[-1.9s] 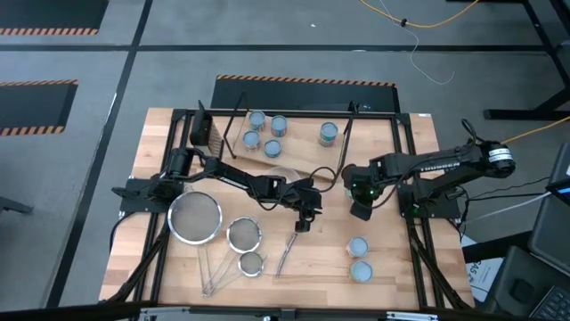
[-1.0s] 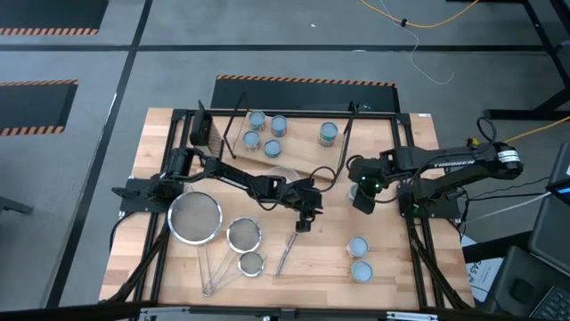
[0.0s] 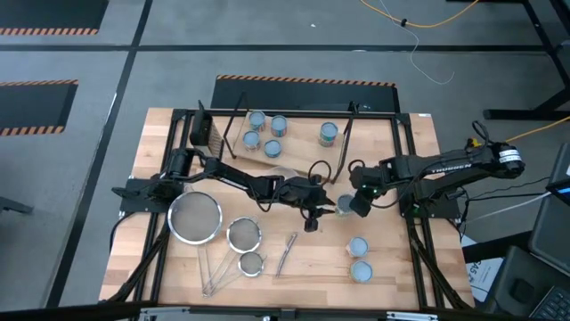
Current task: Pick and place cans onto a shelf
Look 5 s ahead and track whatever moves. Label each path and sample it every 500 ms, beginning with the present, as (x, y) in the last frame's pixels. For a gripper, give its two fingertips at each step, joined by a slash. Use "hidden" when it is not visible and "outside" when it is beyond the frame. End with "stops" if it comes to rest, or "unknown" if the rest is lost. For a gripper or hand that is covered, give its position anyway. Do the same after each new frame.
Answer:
teal-labeled tin can: (345, 206) (342, 208) (342, 209) (343, 209) (338, 212) (333, 215) stops
robot's left gripper: (336, 205)/(336, 211) (345, 209)/(344, 218) (347, 215)/(345, 225) (347, 218)/(345, 228) (347, 218)/(345, 228) (336, 215)/(334, 224) (339, 218)/(338, 227) (339, 216)/(339, 225) (337, 215)/(337, 224) stops
robot's right gripper: (356, 200)/(359, 195) (349, 207)/(351, 203) (345, 216)/(347, 212) (357, 198)/(359, 193) (345, 212)/(347, 208) stops

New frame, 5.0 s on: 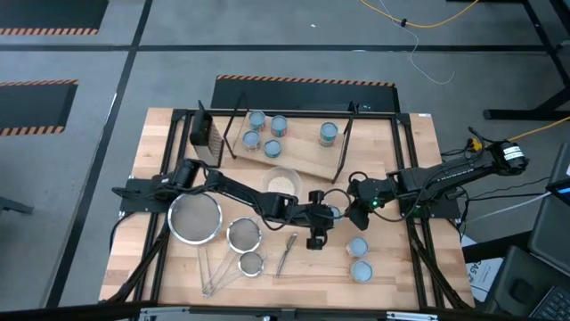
teal-labeled tin can: (331, 215) (331, 215) (329, 214) (325, 199) (311, 153) (306, 130) (304, 125) (303, 128) stops
robot's left gripper: (334, 217)/(334, 226) (333, 218)/(333, 225) (333, 221)/(333, 222) (330, 210)/(330, 211) (314, 159)/(314, 159) (307, 127)/(307, 127) (311, 132)/(311, 132) (307, 130)/(307, 131) stops

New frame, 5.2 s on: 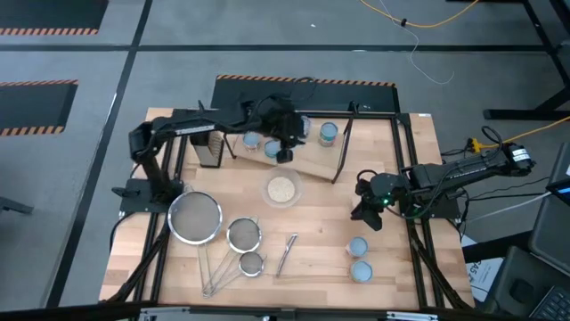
pink-labeled tin can: (357, 247) (357, 247) (357, 247) (356, 249) (352, 244) (333, 214) (307, 164) (297, 152) stops
robot's left gripper: (306, 136)/(306, 141) (285, 172)/(284, 178) (293, 210)/(292, 215) (294, 210)/(293, 216) (274, 201)/(274, 207) (262, 210)/(261, 215) stops
robot's right gripper: (351, 219)/(351, 215) (359, 236)/(359, 232) (362, 243)/(363, 238) (360, 244)/(360, 241) (354, 241)/(354, 240) (338, 208)/(338, 208) (305, 148)/(305, 147) (298, 147)/(299, 147) stops

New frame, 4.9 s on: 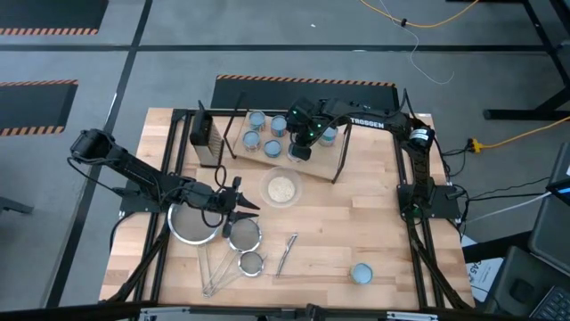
robot's right gripper: (297, 144)/(297, 144) (297, 146)/(298, 142) (299, 144)/(300, 141) (298, 146)/(299, 142) (315, 217)/(315, 211) (363, 251)/(365, 246) (369, 267)/(371, 262) (368, 267)/(371, 263) (367, 268)/(370, 263) (364, 262)/(364, 261) (338, 241)/(338, 240)

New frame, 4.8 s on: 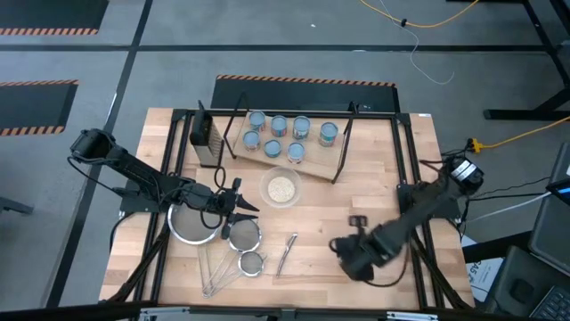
robot's right gripper: (351, 249)/(351, 248) (325, 233)/(325, 232) (320, 233)/(319, 231) (320, 235)/(316, 230) (314, 239)/(310, 234) (314, 237)/(310, 233) (316, 236)/(314, 233) (317, 211)/(317, 211) (328, 211)/(328, 211) stops

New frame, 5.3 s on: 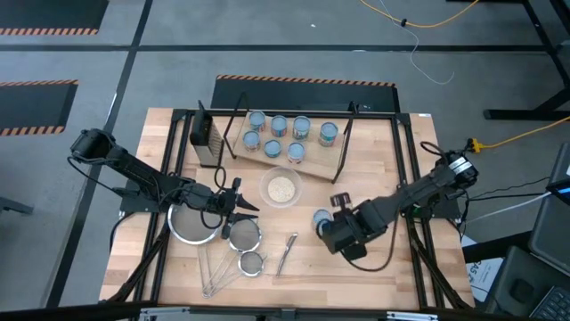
tin can with blue-gray lid: (322, 219) (322, 219) (322, 219) (323, 220) (322, 220) hidden (319, 158) stops
robot's right gripper: (338, 226)/(336, 221) (333, 227)/(331, 222) (330, 227)/(327, 222) (331, 227)/(329, 222) (321, 227)/(321, 226) (312, 196)/(312, 195) (317, 167)/(317, 166) (320, 160)/(320, 159) (320, 160)/(320, 158) (319, 162)/(320, 157) (327, 154)/(327, 148)

